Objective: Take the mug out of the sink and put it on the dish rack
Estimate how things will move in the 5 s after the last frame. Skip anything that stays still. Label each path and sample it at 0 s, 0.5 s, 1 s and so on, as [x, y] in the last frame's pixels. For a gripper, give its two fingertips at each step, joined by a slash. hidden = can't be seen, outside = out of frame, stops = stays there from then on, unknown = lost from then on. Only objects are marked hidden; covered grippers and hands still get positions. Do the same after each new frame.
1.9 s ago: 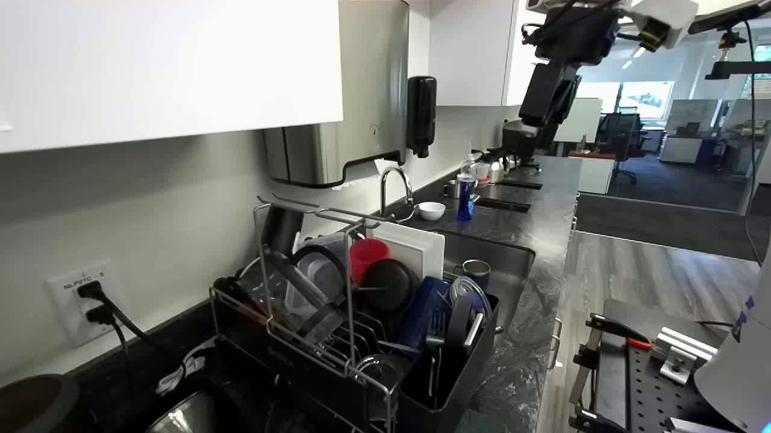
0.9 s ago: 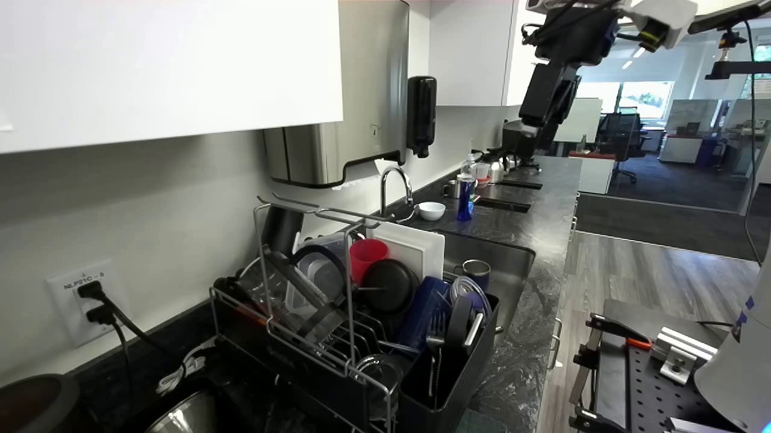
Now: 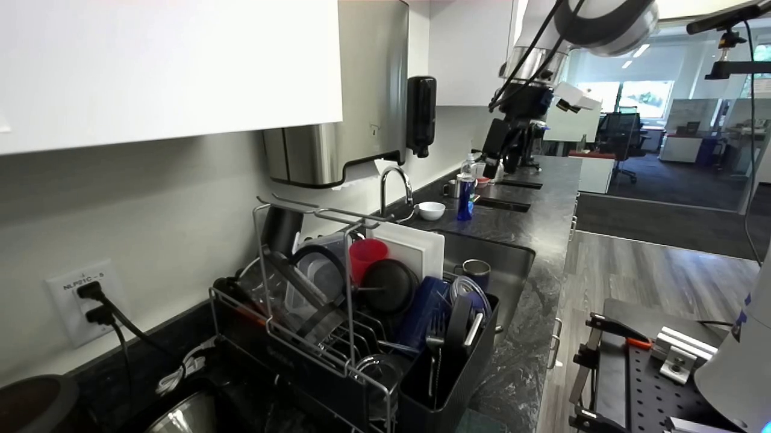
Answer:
gripper: [506, 172]/[488, 177] [490, 186]/[474, 193] [497, 180]/[481, 187] [502, 179]/[486, 186] [502, 179]/[486, 186] [501, 179]/[485, 186] [487, 192]/[470, 198] [469, 208]/[454, 216] [484, 204]/[475, 210] [481, 205]/[473, 212] [481, 211]/[474, 218]

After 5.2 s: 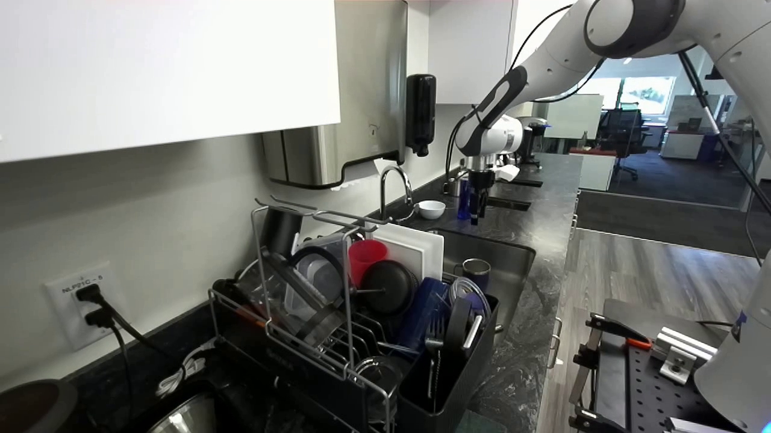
gripper: [481, 218]/[475, 225] [480, 229]/[478, 237] [478, 233]/[479, 241] [477, 241]/[478, 249] [478, 246]/[480, 254] [478, 251]/[480, 259] [476, 253]/[478, 263] [476, 255]/[477, 265] stops

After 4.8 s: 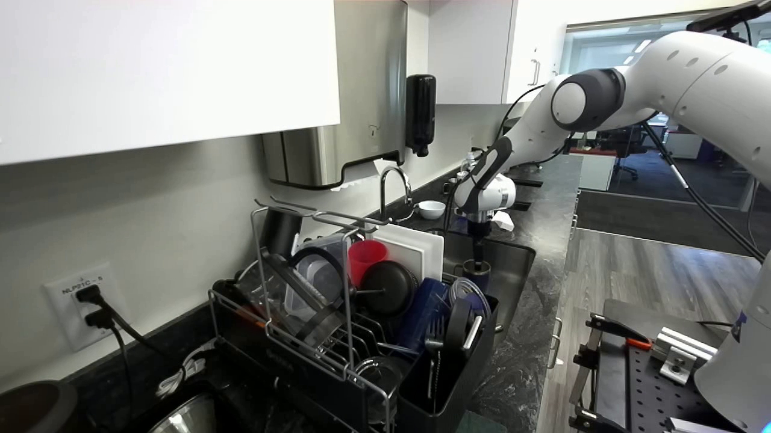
dark blue mug: [476, 278] [476, 278] [476, 278] [477, 274] [478, 270] [481, 264] [488, 256] [497, 247] [506, 242] [506, 240] [507, 225]
gripper: [477, 260]/[478, 270] [476, 264]/[477, 273] [476, 268]/[476, 272] [476, 270]/[476, 271] [477, 265]/[477, 266] [480, 256]/[480, 257] [484, 248]/[485, 249] [489, 243]/[490, 243] [499, 239]/[500, 239] [499, 240]/[500, 240] [496, 224]/[497, 224]

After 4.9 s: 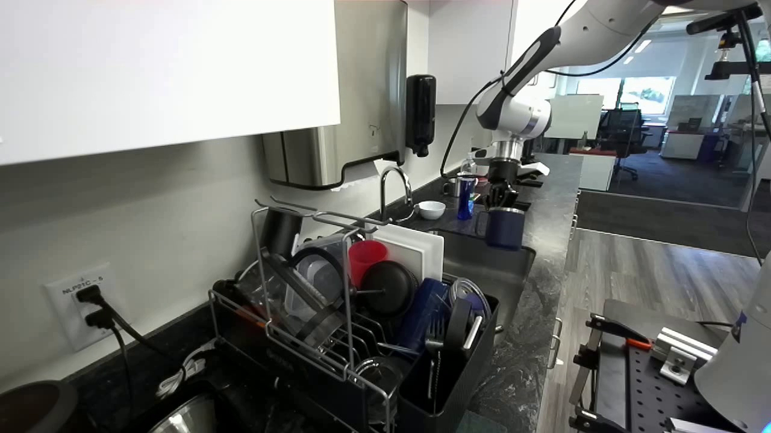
dark blue mug: [505, 229] [523, 199] [523, 181] [518, 171] [531, 164] [533, 165] [522, 174] [504, 182] [510, 184] [510, 184] [531, 206]
gripper: [495, 229]/[496, 229] [509, 201]/[511, 200] [511, 186]/[513, 186] [494, 181]/[497, 180] [509, 174]/[512, 173] [507, 175]/[510, 174] [498, 184]/[502, 183] [476, 190]/[479, 190] [487, 191]/[490, 191] [487, 192]/[490, 191] [500, 213]/[504, 212]

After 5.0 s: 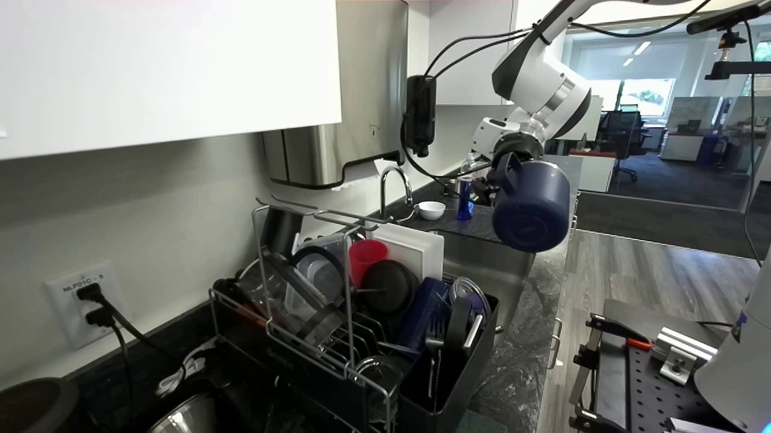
dark blue mug: [531, 206] [557, 190] [523, 216] [492, 237] [474, 244] [456, 252] [442, 258] [430, 259] [420, 257] [415, 258] [414, 261]
gripper: [500, 213]/[504, 212] [512, 197]/[518, 197] [497, 222]/[503, 222] [452, 238]/[456, 239] [445, 260]/[450, 260] [431, 259]/[436, 260] [415, 259]/[418, 259] [407, 258]/[411, 259] [397, 254]/[401, 255] stops

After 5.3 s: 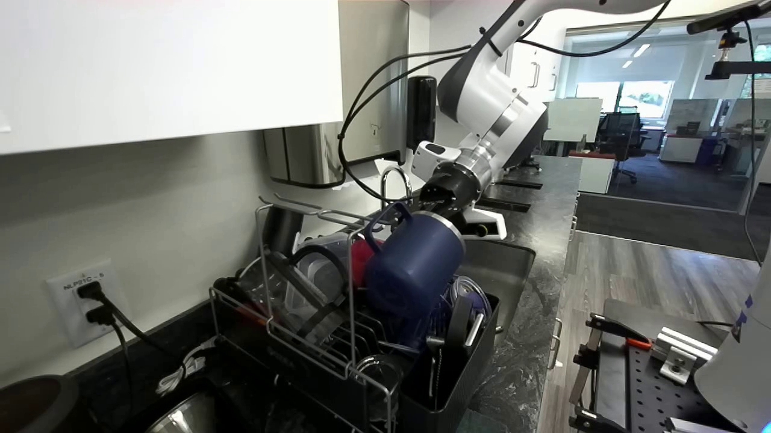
dark blue mug: [413, 263] [413, 263] [406, 266] [399, 269] stops
gripper: [394, 262]/[397, 262] [393, 263]/[396, 263] [393, 263]/[397, 264] [385, 265]/[413, 267] [384, 264]/[430, 265] [390, 254]/[434, 256] [393, 239]/[433, 240] [401, 194]/[441, 194] [427, 138]/[468, 138] [444, 132]/[480, 136] [451, 148]/[472, 158]

